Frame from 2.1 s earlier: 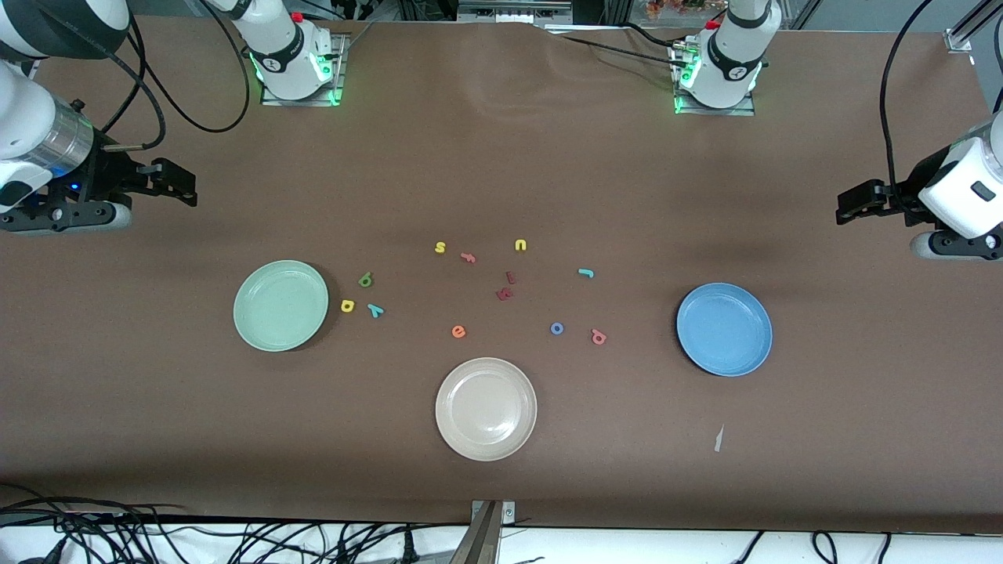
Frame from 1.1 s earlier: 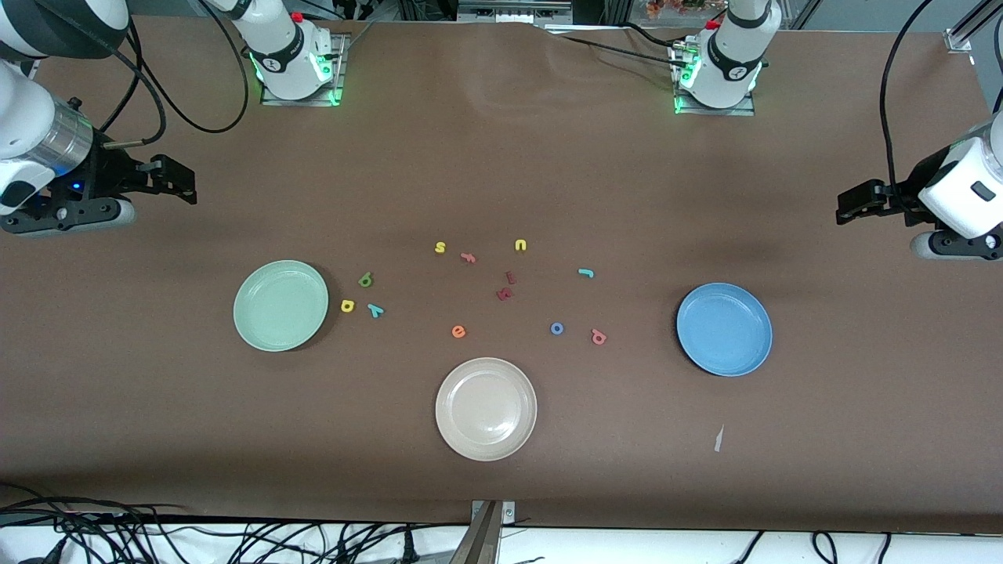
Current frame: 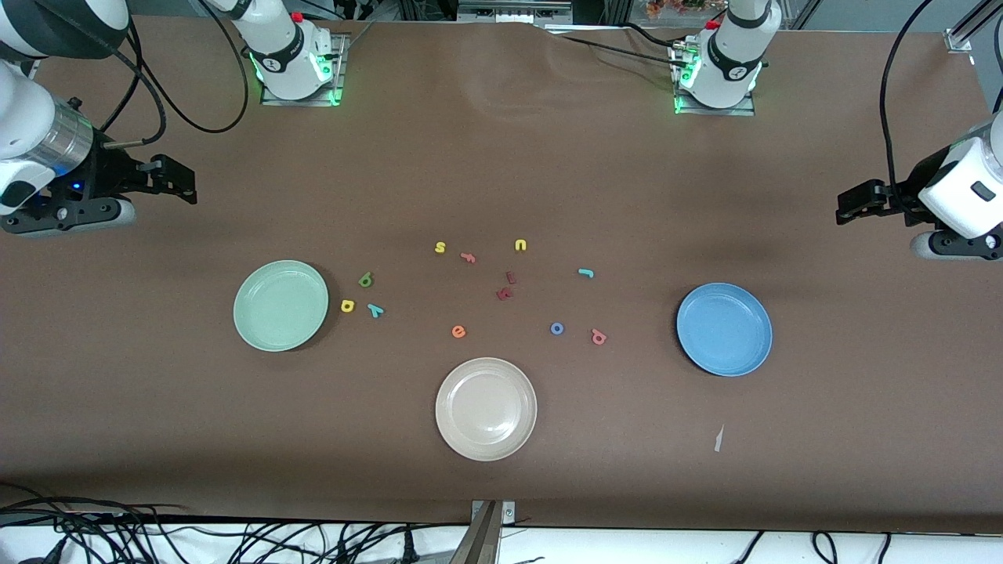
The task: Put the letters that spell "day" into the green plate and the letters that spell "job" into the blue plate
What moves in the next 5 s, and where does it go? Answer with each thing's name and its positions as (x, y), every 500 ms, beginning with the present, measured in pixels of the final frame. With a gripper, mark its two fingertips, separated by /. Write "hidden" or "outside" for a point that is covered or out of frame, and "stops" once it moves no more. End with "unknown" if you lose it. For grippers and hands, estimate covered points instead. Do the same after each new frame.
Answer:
robot's left gripper: (839, 217)/(902, 218) (839, 217)/(902, 218) (839, 217)/(902, 218) (839, 217)/(902, 218) (839, 217)/(902, 218) (839, 217)/(902, 218) (839, 217)/(902, 218) (839, 217)/(902, 218) (831, 219)/(893, 220) (769, 251)/(823, 257) (662, 285)/(709, 285)

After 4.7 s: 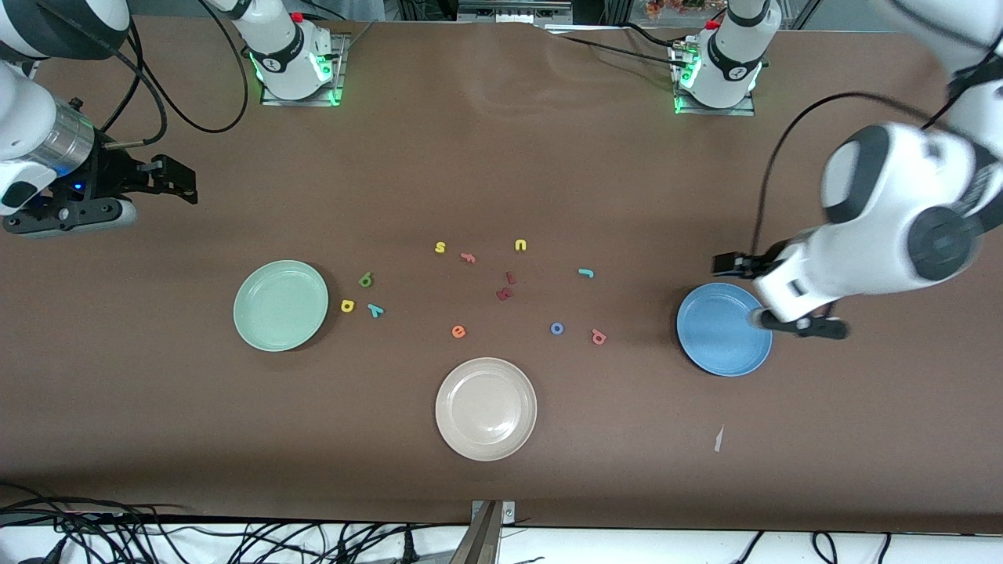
robot's left gripper: (714, 271)/(764, 278) (631, 300)/(674, 292) (603, 328)/(639, 305) (597, 355)/(626, 329) (589, 356)/(618, 330) (588, 353)/(616, 328) (585, 350)/(611, 326) (579, 348)/(603, 326) (582, 346)/(601, 329) (587, 343)/(600, 331) (589, 340)/(598, 332)
robot's right gripper: (134, 208)/(193, 199) (150, 218)/(207, 208) (195, 252)/(249, 240) (246, 294)/(296, 286) (293, 317)/(340, 316) (319, 315)/(360, 319) (326, 315)/(364, 319) (331, 312)/(363, 315) (333, 307)/(362, 310) (338, 304)/(361, 306) (342, 304)/(359, 306)

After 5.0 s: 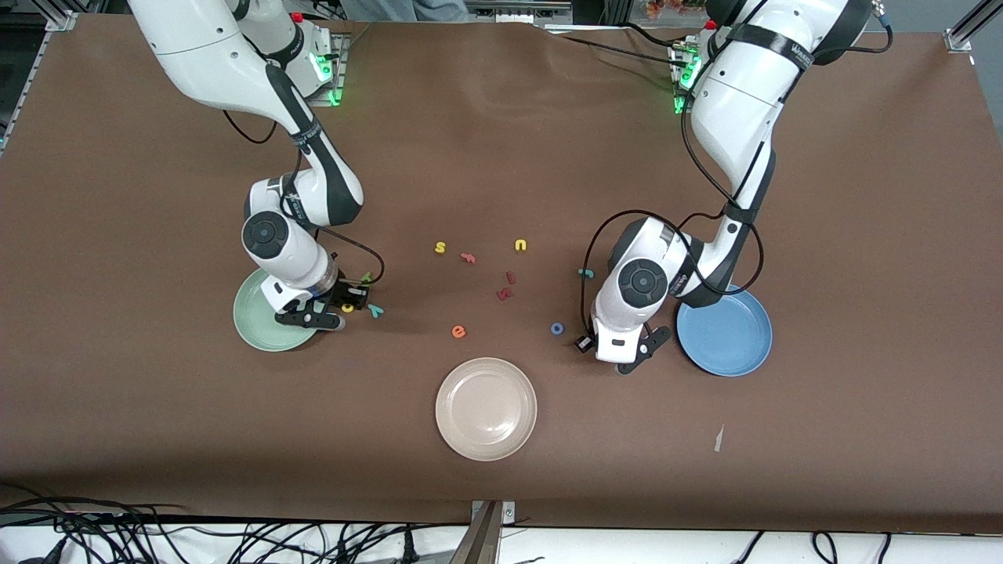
yellow letter d: (348, 306) (349, 308) (313, 302) (300, 305) (303, 309) hidden hidden (303, 309) stops
robot's left gripper: (589, 340)/(598, 332) (626, 328)/(638, 323) (674, 319)/(687, 316) (725, 317)/(743, 316) (665, 308)/(703, 295) (597, 285)/(626, 259) (588, 287)/(611, 256) (576, 281)/(597, 252) (572, 277)/(591, 251) (574, 278)/(592, 255) (577, 280)/(594, 259)
robot's right gripper: (341, 304)/(359, 306) (345, 306)/(356, 307) (322, 300)/(334, 300) (280, 297)/(300, 296) (297, 299)/(324, 297) (342, 306)/(369, 303) (360, 310)/(385, 307) (361, 311)/(386, 308) stops

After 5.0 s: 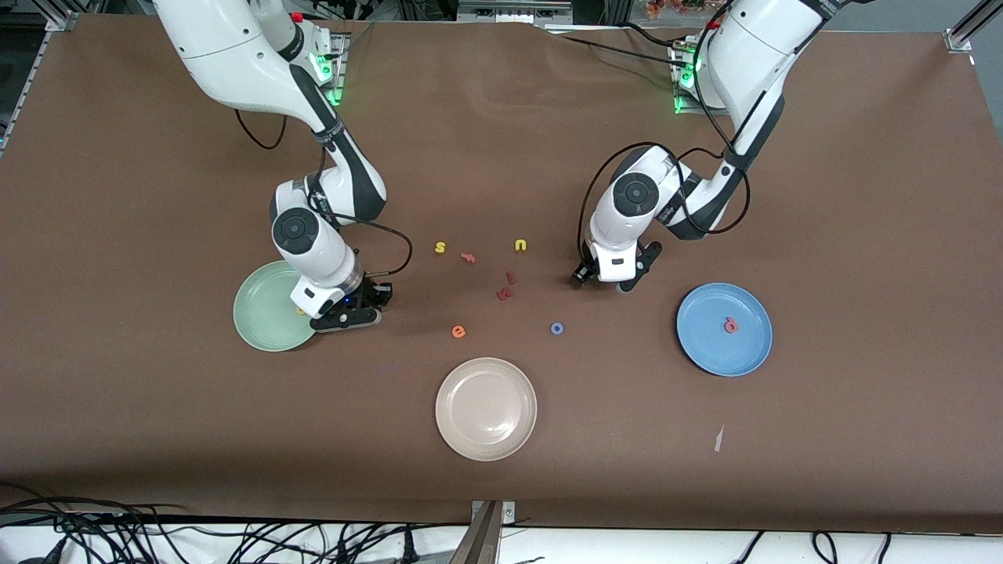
robot's left gripper: (577, 280)/(594, 259) (577, 278)/(592, 260) (578, 276)/(589, 262) (579, 274)/(587, 263) (584, 272)/(587, 269) (651, 298)/(655, 296) (699, 313)/(705, 313) (681, 324)/(709, 318) (620, 329)/(656, 308) (571, 325)/(604, 301) (552, 333)/(583, 309)
robot's right gripper: (368, 310)/(378, 309) (371, 310)/(376, 309) (365, 309)/(371, 308) (308, 298)/(314, 296) (264, 286)/(272, 284) (255, 287)/(285, 280) (307, 284)/(337, 282) (338, 279)/(366, 283) (350, 280)/(376, 285) (354, 281)/(374, 286) (359, 283)/(370, 286)

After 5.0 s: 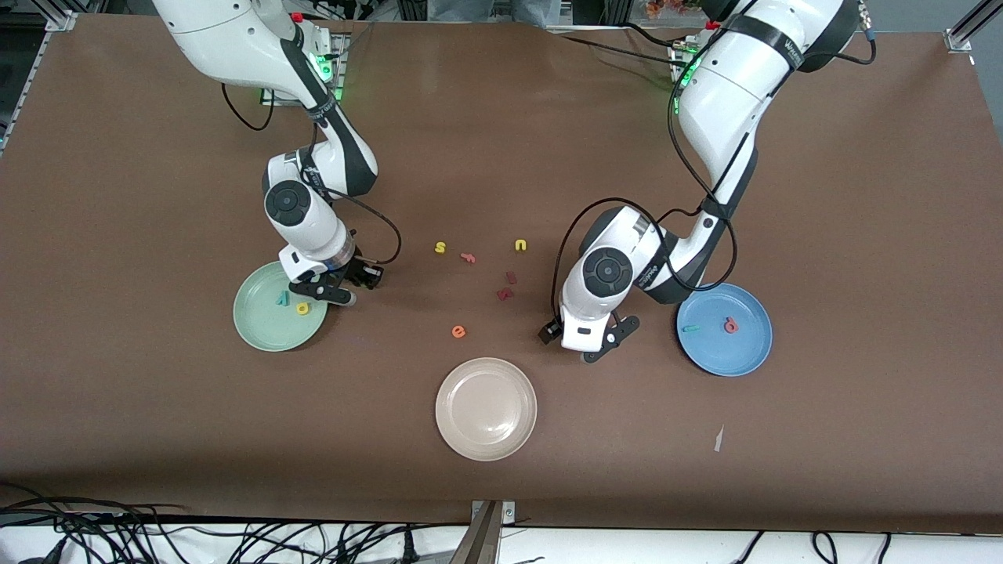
robot's left gripper: (551, 334)/(582, 309) (543, 331)/(571, 310) (546, 330)/(564, 316) (550, 328)/(560, 321) (620, 338)/(632, 334) (713, 336)/(726, 335) (708, 323)/(740, 320) (743, 302)/(797, 295) (777, 283)/(835, 281) (818, 243)/(880, 241) (824, 243)/(886, 243)
robot's right gripper: (359, 283)/(370, 286) (342, 283)/(355, 284) (291, 287)/(305, 287) (266, 284)/(303, 284) (247, 275)/(291, 274) (186, 229)/(237, 229) (121, 179)/(181, 178) stops

